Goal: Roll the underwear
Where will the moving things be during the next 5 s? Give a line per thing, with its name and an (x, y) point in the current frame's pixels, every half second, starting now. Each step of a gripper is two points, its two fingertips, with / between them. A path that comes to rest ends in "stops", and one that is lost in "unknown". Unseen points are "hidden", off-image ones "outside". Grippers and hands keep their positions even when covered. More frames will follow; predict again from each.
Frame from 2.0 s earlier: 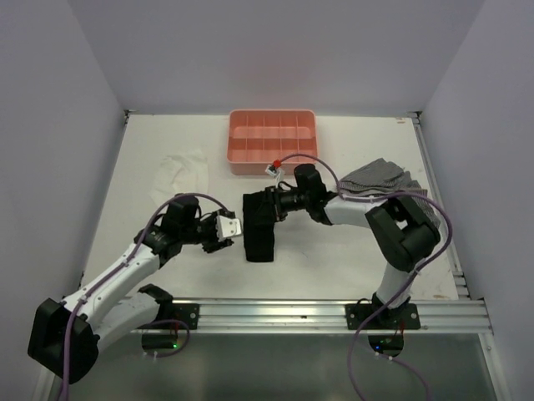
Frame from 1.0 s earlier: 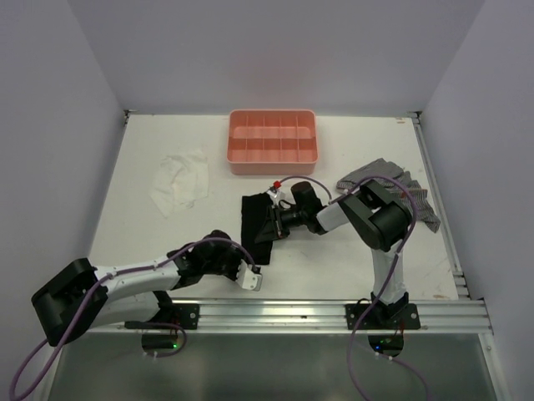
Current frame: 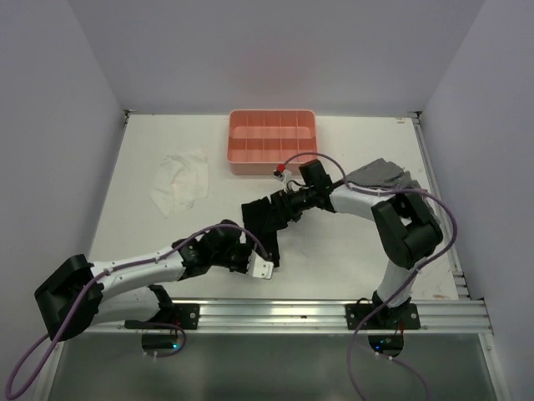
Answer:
black underwear: (262, 231) (259, 226) (258, 217) (257, 217) (255, 216) (242, 225) (236, 234) (226, 233) (224, 233) (224, 233) (226, 229)
robot's left gripper: (260, 259)/(260, 259) (260, 252)/(260, 252) (258, 243)/(258, 243) (258, 242)/(258, 242) (257, 242)/(257, 242) (246, 242)/(247, 245) (214, 208)/(218, 214) (205, 235)/(207, 247) (212, 253)/(210, 265) (221, 252)/(218, 264) (223, 252)/(223, 253)
robot's right gripper: (264, 230)/(274, 223) (294, 242)/(299, 225) (287, 258)/(288, 232) (269, 260)/(264, 235) (263, 251)/(261, 242) (251, 249)/(250, 248) (240, 259)/(240, 258) (225, 257)/(226, 257) (226, 255)/(226, 255) (225, 254)/(226, 254) (225, 242)/(230, 245)

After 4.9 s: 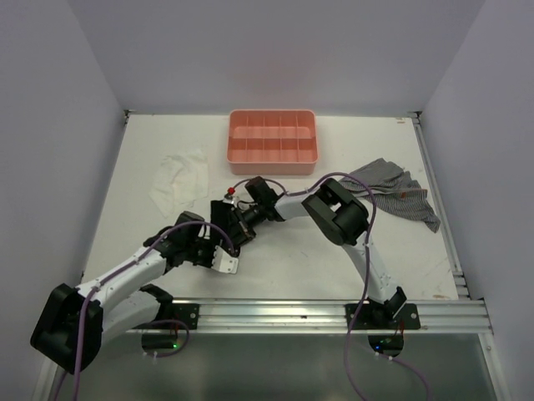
black underwear: (225, 229) (231, 226) (236, 227) (235, 236) (235, 239) (236, 243) (237, 244) (238, 243) (238, 242) (246, 240) (249, 241)
robot's left gripper: (221, 254)/(221, 255) (232, 251)/(232, 252) (236, 250)/(236, 250) (237, 257)/(237, 257) (236, 257)/(236, 257) (228, 237)/(227, 242) (200, 210)/(203, 220) (221, 254)/(218, 266) (232, 259)/(231, 263) (242, 257)/(241, 260) (248, 256)/(248, 257)
robot's right gripper: (225, 249)/(227, 251) (257, 211)/(263, 210) (275, 227)/(277, 218) (245, 261)/(241, 245) (244, 267)/(239, 253) (239, 261)/(239, 259) (234, 262)/(235, 261) (235, 258)/(236, 258) (236, 259)/(236, 258) (259, 228)/(265, 221) (287, 226)/(290, 216)

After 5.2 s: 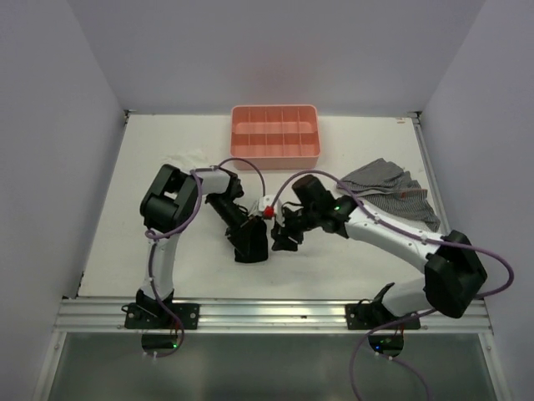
black underwear: (250, 241) (249, 243) (247, 243) (248, 244) (245, 243) (242, 242) (239, 242) (237, 241) (240, 237) (249, 232) (256, 235)
robot's left gripper: (248, 256)/(248, 257) (247, 258)/(247, 258) (245, 257)/(245, 257) (244, 258)/(245, 259) (244, 258)/(245, 259) (243, 258)/(243, 258) (218, 212)/(221, 217) (222, 239)/(222, 256) (236, 250)/(235, 254) (247, 245)/(246, 246) (254, 241)/(254, 242)
robot's right gripper: (272, 248)/(273, 234) (252, 270)/(248, 252) (244, 269)/(240, 255) (260, 261)/(258, 246) (256, 263)/(253, 247) (250, 259)/(249, 256) (244, 257)/(244, 253) (241, 254)/(241, 252) (241, 253)/(241, 251) (258, 222)/(263, 212) (298, 210)/(303, 198)

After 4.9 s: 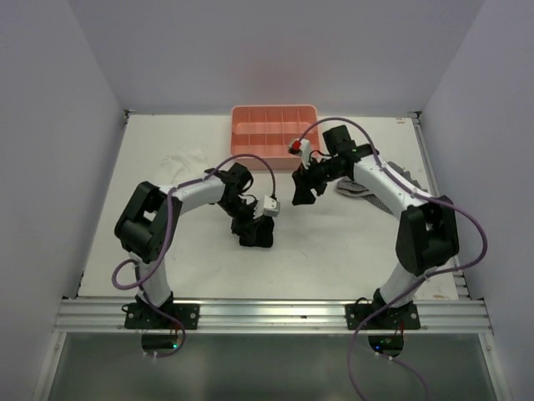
black underwear: (256, 232) (255, 242) (251, 248) (249, 249) (244, 243) (240, 246) (239, 246) (240, 245) (249, 241) stops
robot's left gripper: (254, 242)/(254, 243) (256, 251)/(256, 251) (252, 257)/(252, 257) (249, 257)/(250, 257) (239, 232)/(242, 236) (201, 193)/(207, 207) (236, 245)/(233, 262) (242, 249)/(241, 255) (251, 242)/(250, 248) (253, 239)/(253, 242) (253, 240)/(254, 242)
robot's right gripper: (293, 203)/(299, 191) (275, 246)/(274, 231) (259, 263)/(255, 247) (256, 260)/(254, 250) (250, 253)/(249, 250) (244, 254)/(244, 251) (244, 252)/(245, 251) (246, 251)/(247, 250) (281, 217)/(285, 212) (280, 237)/(282, 221) (258, 250)/(255, 231)

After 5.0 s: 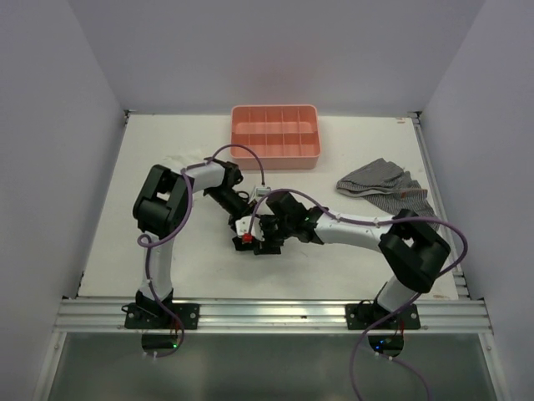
black underwear: (251, 241) (248, 241) (239, 241) (239, 241) (239, 241) (240, 240) (243, 239) (252, 144) (246, 135) (243, 143) (242, 147)
robot's left gripper: (253, 240)/(254, 243) (249, 237)/(250, 242) (190, 183)/(198, 197) (224, 236)/(222, 258) (239, 230)/(237, 250) (243, 240)/(242, 249) (244, 238)/(244, 247) (254, 137)/(262, 144) (233, 121)/(241, 124) (233, 134)/(241, 136) (235, 145)/(243, 146)
robot's right gripper: (258, 250)/(255, 231) (254, 245)/(253, 239) (246, 243)/(245, 238) (245, 241)/(245, 238) (245, 244)/(246, 241) (247, 245)/(247, 242) (290, 186)/(295, 180) (338, 181)/(345, 175) (346, 188)/(354, 182) stops

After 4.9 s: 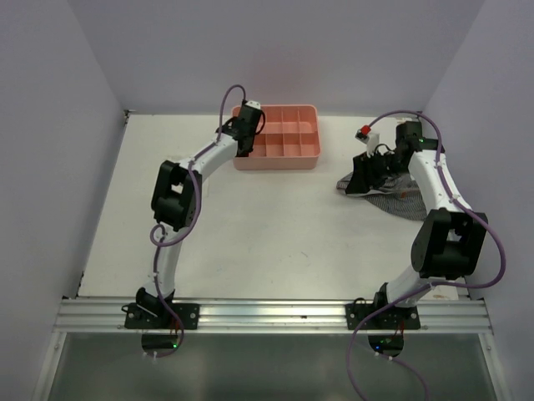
robot's left gripper: (235, 143)/(243, 145) (236, 145)/(244, 147) (237, 146)/(245, 148) (233, 143)/(247, 146) (231, 139)/(250, 142) (231, 135)/(250, 139) (236, 118)/(248, 120) (236, 128)/(243, 130) (235, 138)/(243, 140) (232, 130)/(246, 134) (231, 95)/(257, 109)

